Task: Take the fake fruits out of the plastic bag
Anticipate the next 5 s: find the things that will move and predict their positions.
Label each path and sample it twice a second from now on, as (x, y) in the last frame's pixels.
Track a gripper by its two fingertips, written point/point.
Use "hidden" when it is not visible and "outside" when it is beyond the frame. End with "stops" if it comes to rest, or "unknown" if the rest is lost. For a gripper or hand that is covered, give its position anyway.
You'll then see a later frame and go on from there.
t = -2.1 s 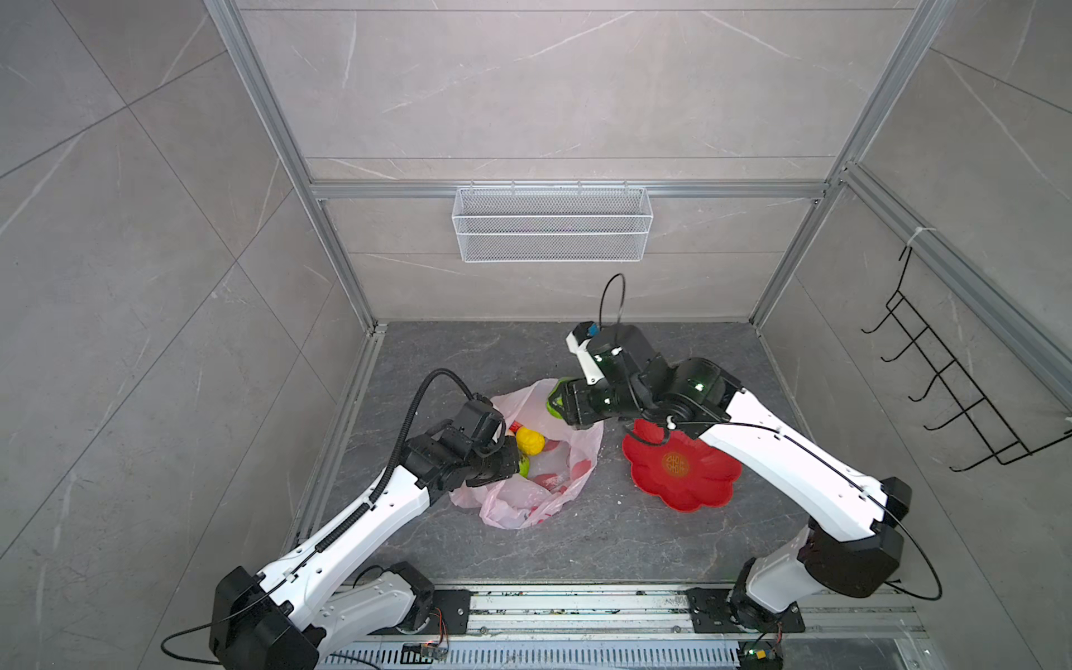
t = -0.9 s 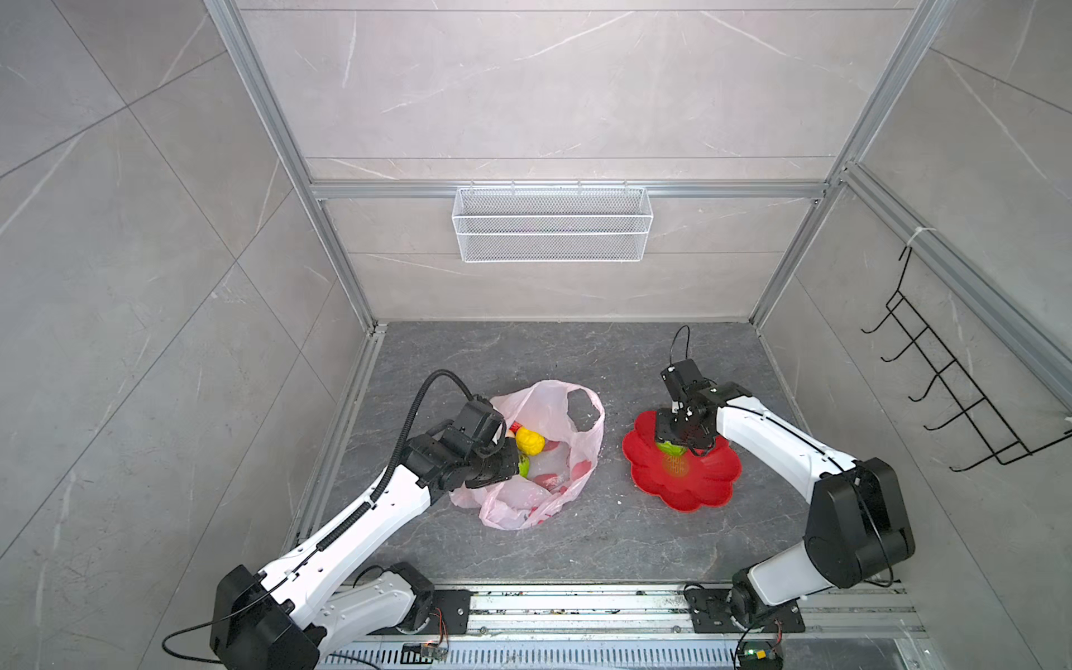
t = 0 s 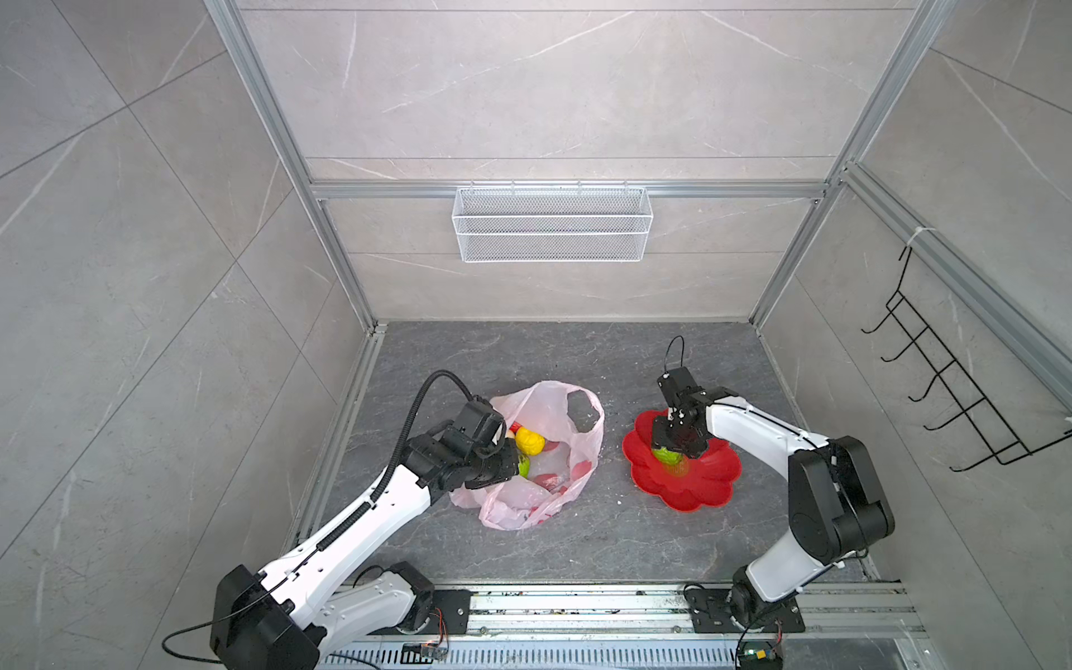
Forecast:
robot's left gripper: (515, 466)/(516, 466) (515, 467)/(516, 466) (512, 469)/(513, 468) (501, 482)/(502, 482) (494, 494)/(495, 494) (493, 500)/(494, 499) (494, 502)/(495, 501) (493, 504)/(494, 504) (492, 508)/(493, 508) (493, 508)/(494, 507) (499, 488)/(500, 487)
robot's right gripper: (655, 444)/(679, 448) (654, 444)/(681, 448) (658, 419)/(693, 424) (593, 426)/(617, 414) (517, 458)/(535, 450) (516, 469)/(532, 464) (509, 465)/(531, 460) (504, 473)/(534, 466) (504, 472)/(531, 467) (508, 469)/(531, 465) (511, 458)/(533, 453)

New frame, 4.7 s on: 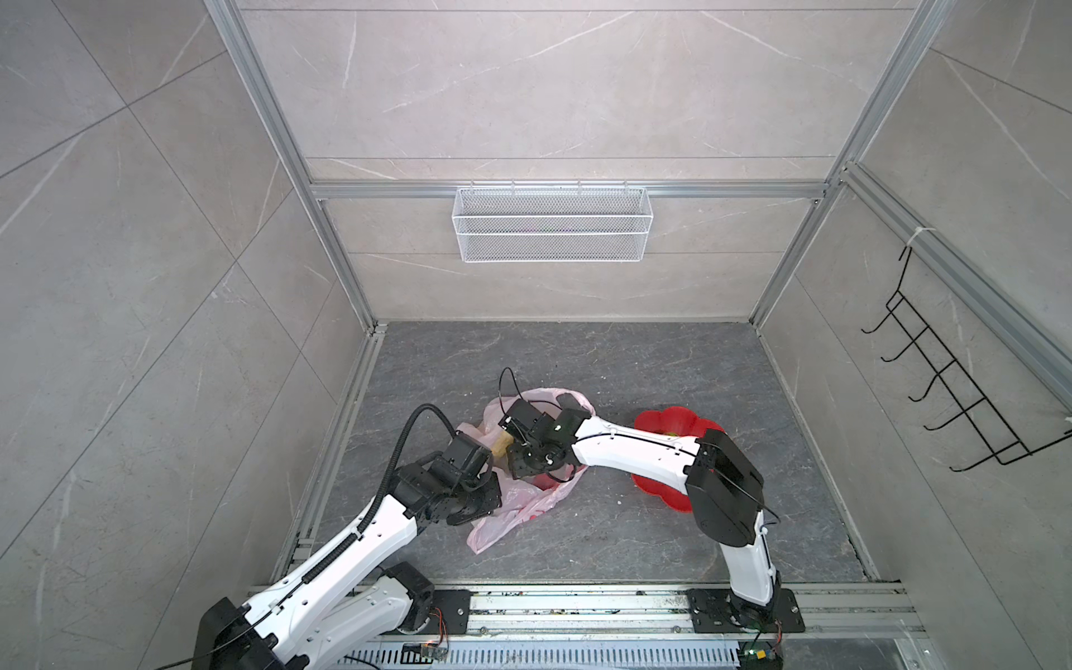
green dark-speckled fruit: (516, 457) (520, 450) (532, 430) (586, 379) (667, 379) (698, 431) (705, 453) (703, 459) stops
robot's left gripper: (494, 502)/(496, 502) (499, 484)/(500, 483) (507, 472)/(508, 472) stops
robot's right gripper: (512, 467)/(535, 461) (517, 459)/(539, 452) (524, 444)/(547, 436) (585, 385)/(609, 380) (661, 386)/(686, 389) (689, 439)/(714, 445) (694, 451)/(719, 457) (693, 456)/(717, 462) stops

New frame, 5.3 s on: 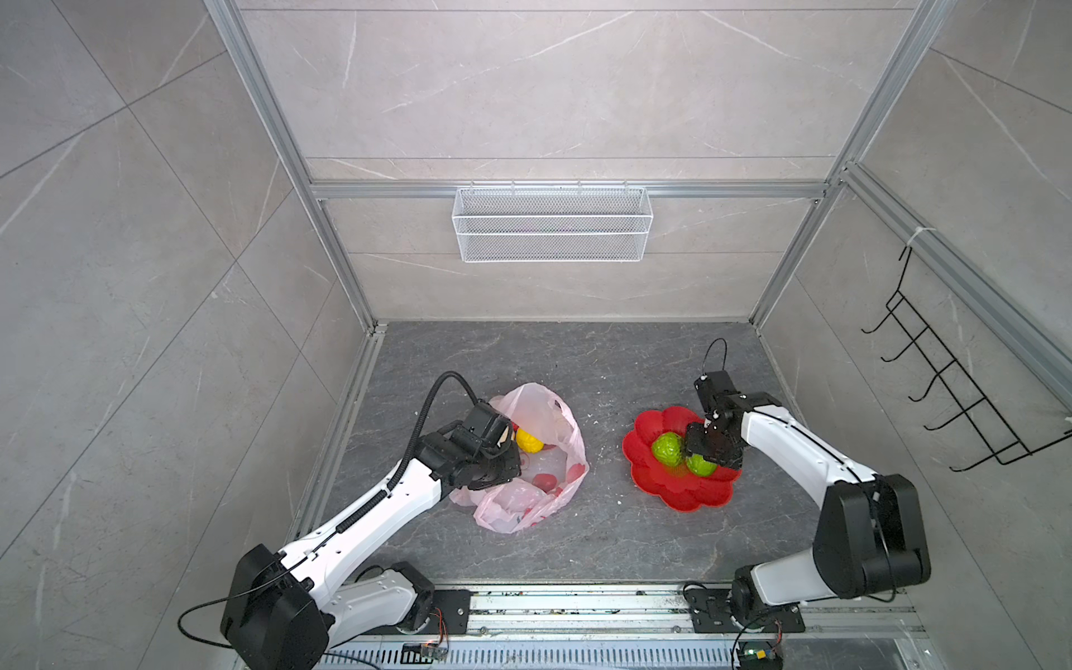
robot's left gripper: (514, 469)/(515, 469) (514, 469)/(515, 468) (513, 468)/(514, 468) (508, 470)/(509, 469) (499, 476)/(501, 476) (498, 480)/(499, 480) stops
robot's right gripper: (689, 453)/(719, 461) (696, 437)/(729, 445) (636, 409)/(663, 406) (533, 445)/(552, 432) (506, 464)/(522, 455) (518, 457)/(534, 452) (519, 457)/(539, 452) (517, 452)/(548, 445) (518, 445)/(549, 440) (516, 443)/(547, 439) (514, 436)/(542, 433)

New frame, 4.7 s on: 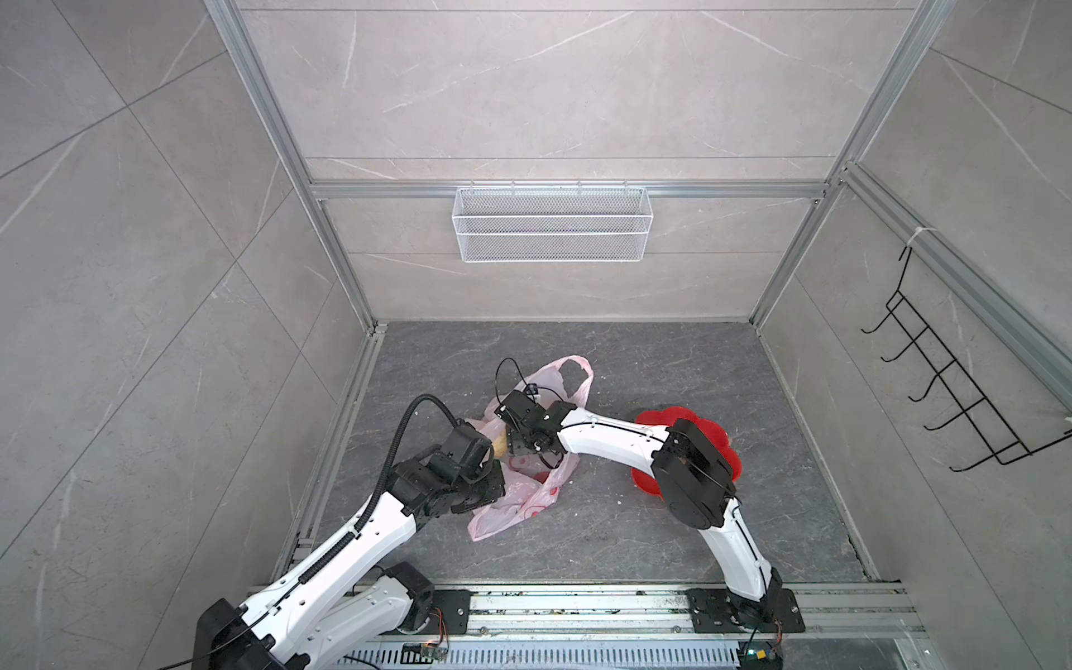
yellow lemon: hidden hidden hidden hidden (528, 437) (528, 436) (533, 430) (603, 420) (662, 437) (680, 469) (683, 477)
robot's left gripper: (500, 487)/(501, 487) (500, 488)/(501, 487) (500, 488)/(501, 487) (497, 486)/(498, 486) (499, 477)/(500, 476) (500, 466)/(501, 466) (500, 459)/(501, 459) (500, 449)/(501, 449) stops
robot's right gripper: (515, 441)/(545, 437) (515, 434)/(540, 432) (517, 431)/(538, 429) (520, 436)/(541, 434) (524, 442)/(544, 438) (522, 440)/(542, 435) (529, 433)/(548, 428) (596, 426)/(617, 420) (655, 441)/(678, 439) (671, 470)/(694, 471) (673, 473)/(695, 475)

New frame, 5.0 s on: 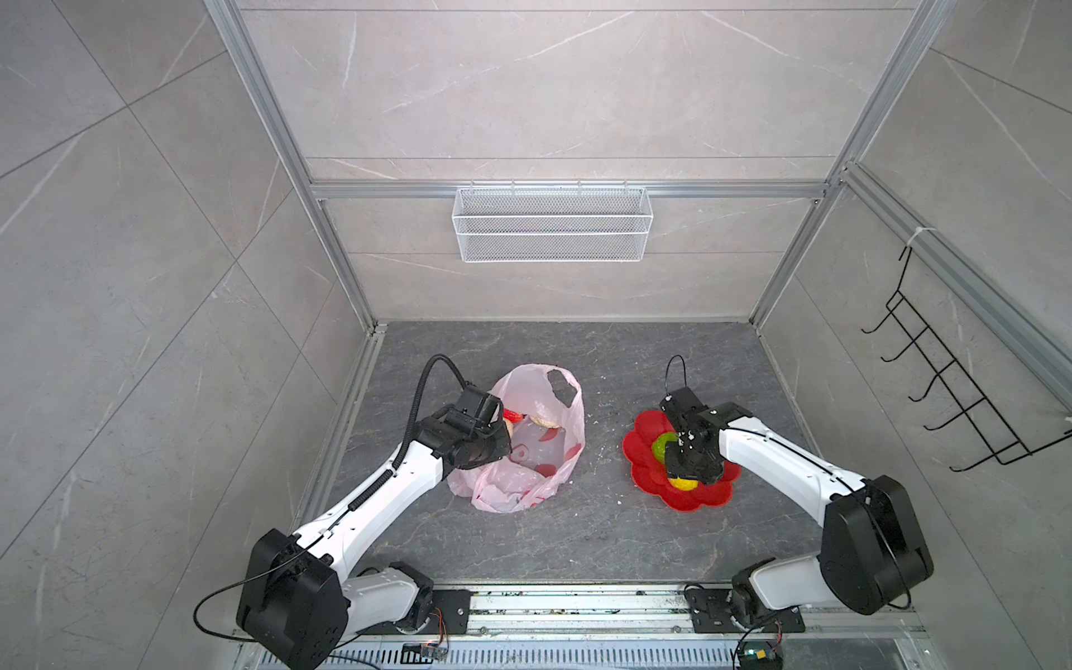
robot's left gripper: (500, 446)/(501, 446) (500, 446)/(501, 446) (500, 446)/(501, 446) (500, 446)/(501, 446) (499, 444)/(500, 444) (492, 457)/(493, 456) (488, 466)/(489, 466) (484, 470)/(486, 469) stops
robot's right gripper: (673, 473)/(695, 475) (673, 475)/(694, 477) (670, 473)/(696, 476) (669, 472)/(702, 476) (677, 444)/(702, 446) (597, 438)/(616, 429) (513, 460)/(530, 453) (501, 447)/(516, 443) (504, 450)/(519, 448) (498, 443)/(522, 443) (489, 435)/(519, 438)

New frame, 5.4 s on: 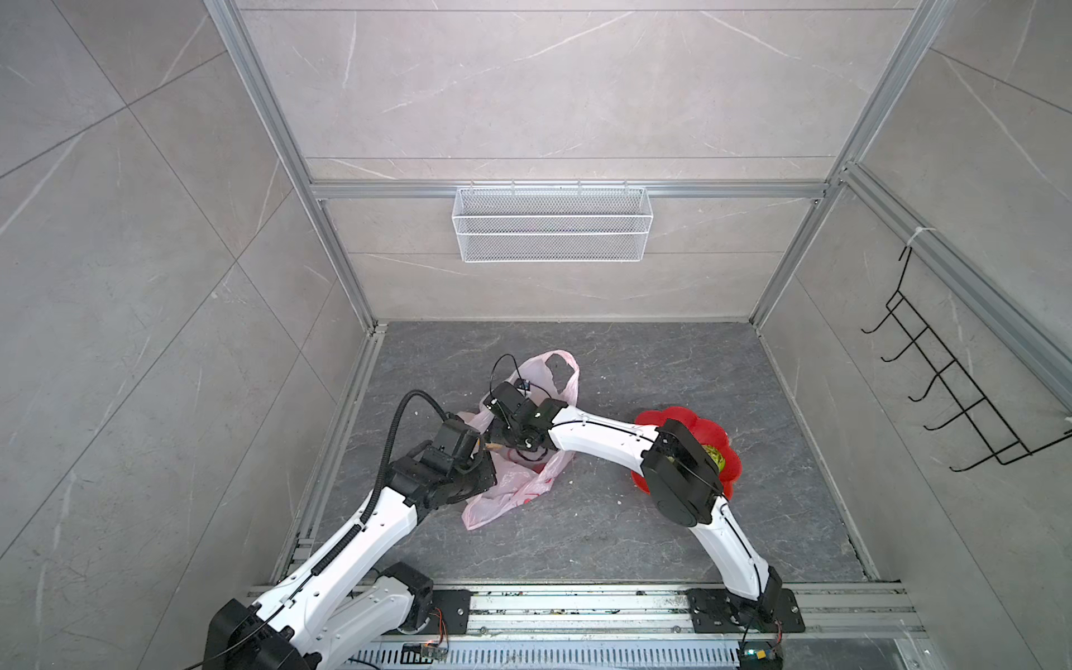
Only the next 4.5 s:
beige fruit: (498, 439) (498, 439) (498, 437) (502, 436) (508, 435) (519, 437) (537, 440) (598, 438) (649, 448) (655, 463)
robot's left gripper: (489, 476)/(491, 475) (494, 477)/(495, 476) (494, 476)/(496, 476) (494, 476)/(495, 476) (493, 468)/(494, 467) (492, 460)/(493, 459) (497, 451)/(498, 451) (501, 437)/(502, 437) stops
robot's right gripper: (487, 431)/(517, 437) (484, 428)/(513, 434) (489, 429)/(515, 434) (492, 430)/(514, 434) (497, 430)/(520, 432) (504, 437)/(527, 436) (526, 450)/(550, 445) (584, 455)/(607, 446) (647, 465)/(673, 458) (640, 469)/(665, 460)

